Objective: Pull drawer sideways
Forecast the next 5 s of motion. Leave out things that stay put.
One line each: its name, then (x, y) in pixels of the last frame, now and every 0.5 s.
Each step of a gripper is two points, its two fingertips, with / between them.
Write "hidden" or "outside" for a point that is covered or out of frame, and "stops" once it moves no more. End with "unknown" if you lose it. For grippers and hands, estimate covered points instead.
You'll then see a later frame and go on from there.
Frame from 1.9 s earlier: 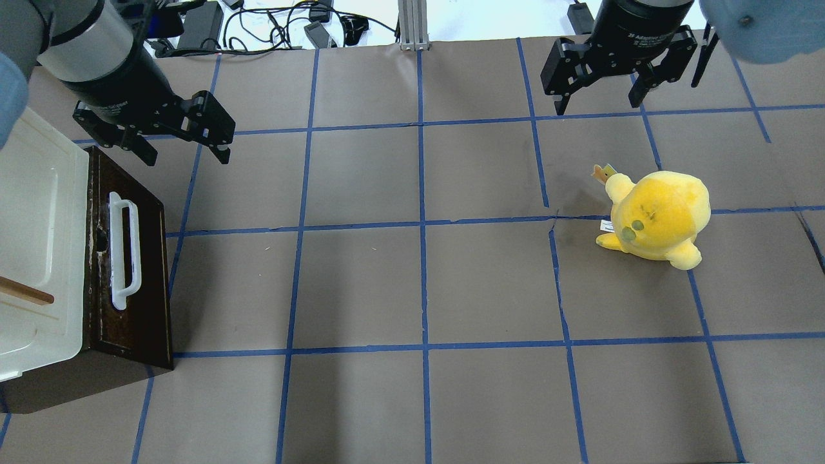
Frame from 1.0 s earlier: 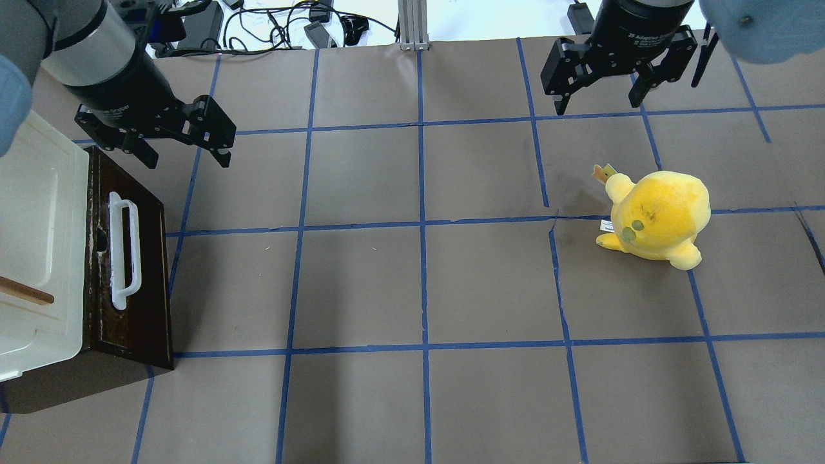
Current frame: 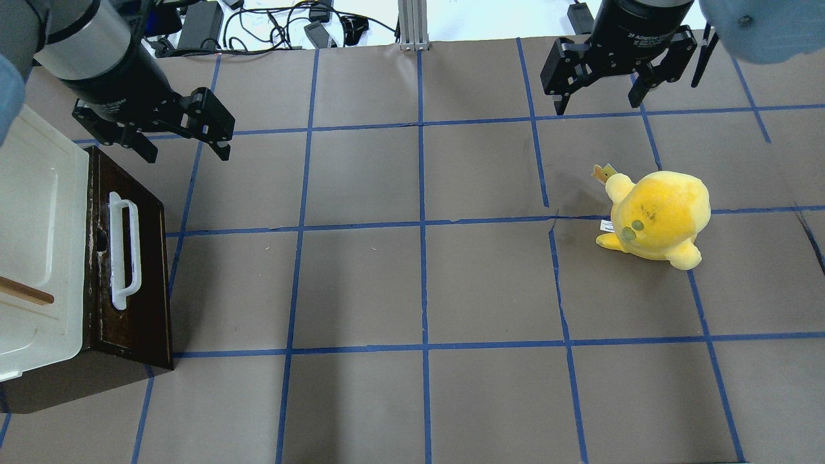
robot's left gripper: (160, 159)/(226, 156) (158, 159)/(224, 155) (160, 150)/(226, 146) (151, 155)/(218, 151) (164, 178)/(231, 171) (174, 197)/(235, 192) (160, 212)/(218, 214) (146, 210)/(201, 217) (129, 207)/(183, 215) (118, 217)/(164, 220) (124, 224)/(159, 227)

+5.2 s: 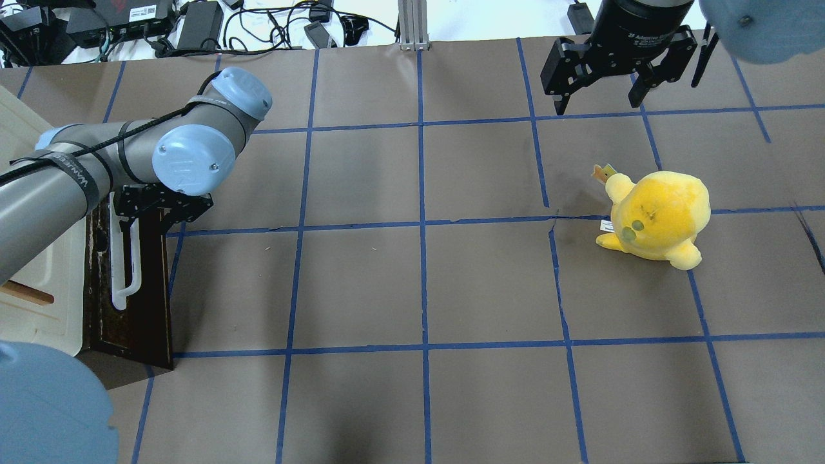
robot's left gripper: (125, 229)/(160, 232) (127, 236)/(159, 238) (126, 239)/(154, 241) (124, 240)/(152, 242) (127, 241)/(150, 243) (126, 242)/(148, 244) (127, 243)/(146, 245) (125, 246)/(143, 247) (122, 249)/(140, 250) stops

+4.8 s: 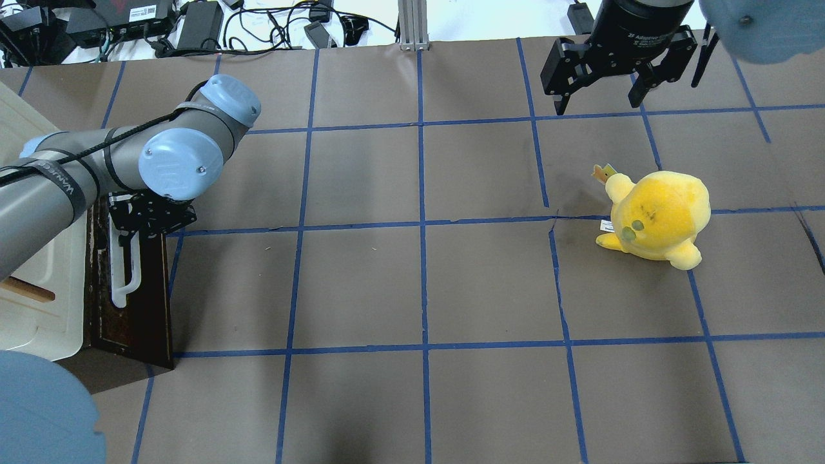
wooden drawer with white handle: (70, 263) (73, 263) (78, 262) (84, 261) (90, 260) (96, 258) (104, 257) (111, 255) (117, 254) (124, 253) (126, 252)
robot's left gripper: (125, 244)/(135, 245) (128, 244)/(138, 245) (132, 241)/(143, 242) (141, 238)/(151, 239) (146, 238)/(157, 239) (153, 237)/(162, 238) (160, 232)/(169, 234) (167, 232)/(177, 234) (174, 229)/(183, 231) (183, 225)/(194, 227) (189, 224)/(200, 225)

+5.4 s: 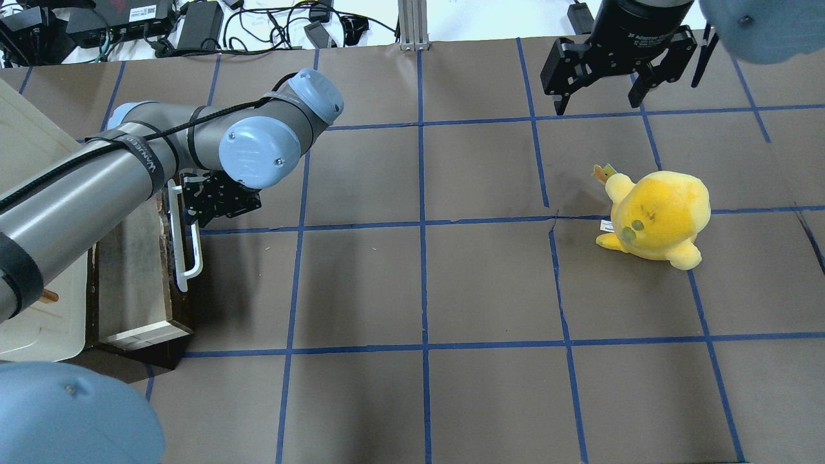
robot's left gripper: (190, 222)/(200, 224) (187, 221)/(197, 223) (191, 223)/(192, 223) (184, 219)/(199, 222) (173, 216)/(215, 224) (177, 220)/(207, 226) (176, 222)/(202, 227) (179, 224)/(197, 227) stops

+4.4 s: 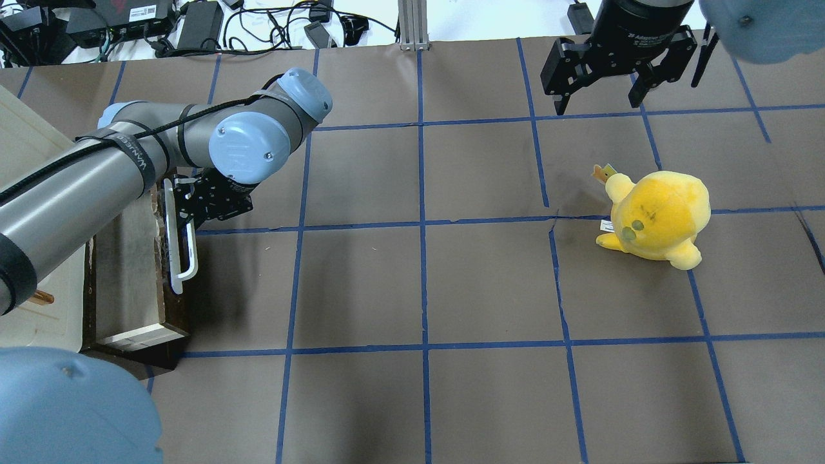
wooden drawer with white handle: (124, 253) (124, 253) (125, 253) (125, 253) (127, 252) (129, 251) (133, 250) (138, 248) (143, 247) (148, 246) (152, 245)
robot's left gripper: (182, 226)/(191, 227) (182, 227)/(191, 229) (184, 228)/(193, 230) (184, 226)/(193, 227) (185, 224)/(194, 226) (187, 223)/(196, 224) (190, 220)/(199, 221) (195, 219)/(204, 221) (203, 218)/(212, 220) (210, 216)/(218, 218) (204, 210)/(219, 214)

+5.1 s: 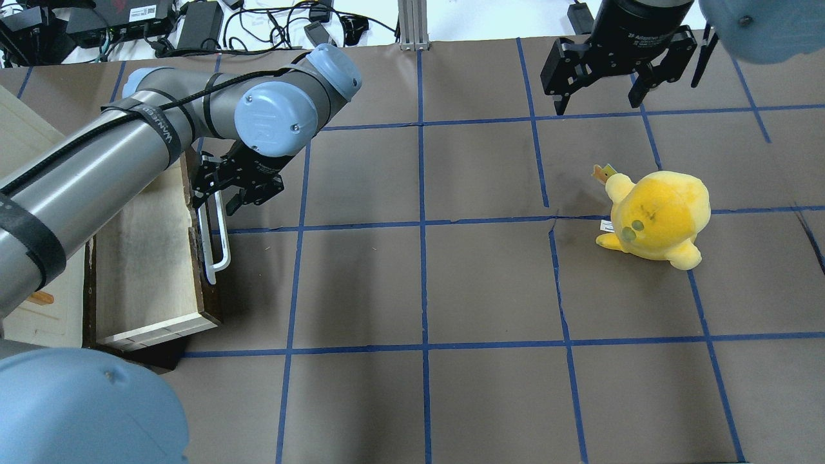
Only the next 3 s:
robot's left gripper: (199, 207)/(223, 212) (201, 189)/(257, 194) (230, 154)/(293, 148) (207, 131)/(275, 125) (173, 134)/(242, 132) (171, 147)/(239, 143) (174, 155)/(241, 152)

